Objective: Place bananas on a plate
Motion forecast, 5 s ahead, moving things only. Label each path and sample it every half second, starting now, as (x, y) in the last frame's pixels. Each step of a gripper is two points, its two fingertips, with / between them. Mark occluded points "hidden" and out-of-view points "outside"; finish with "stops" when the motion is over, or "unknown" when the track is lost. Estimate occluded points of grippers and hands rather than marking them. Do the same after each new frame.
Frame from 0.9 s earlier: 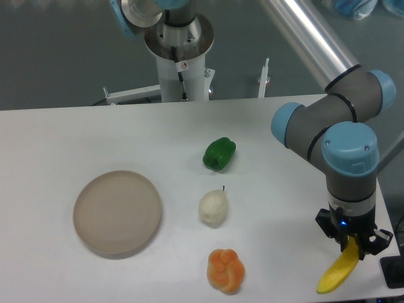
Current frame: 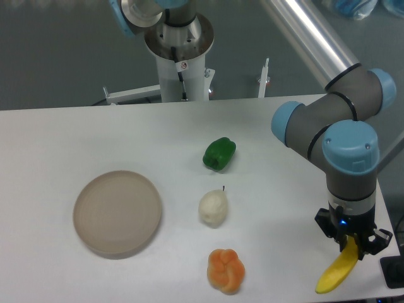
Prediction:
yellow banana: (341, 256) (333, 249) (282, 223) (191, 215) (156, 212) (129, 208) (124, 208) (124, 211) stops
gripper: (356, 254)/(350, 252) (352, 252)/(346, 250) (298, 218)/(294, 216) (206, 211)/(201, 210) (154, 214)/(150, 213) (139, 206)/(135, 205) (133, 207)/(129, 206) (133, 210)/(129, 209) (134, 212)/(130, 211) (135, 213)/(130, 211) (146, 215)/(115, 204)

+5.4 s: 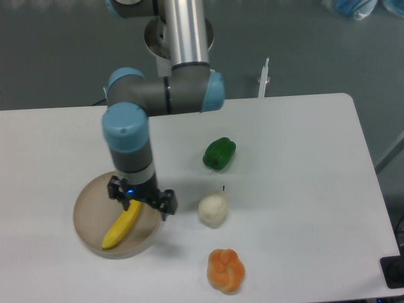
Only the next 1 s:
gripper: (163, 217)/(128, 208) (254, 200)/(215, 195) (295, 196)/(259, 184)

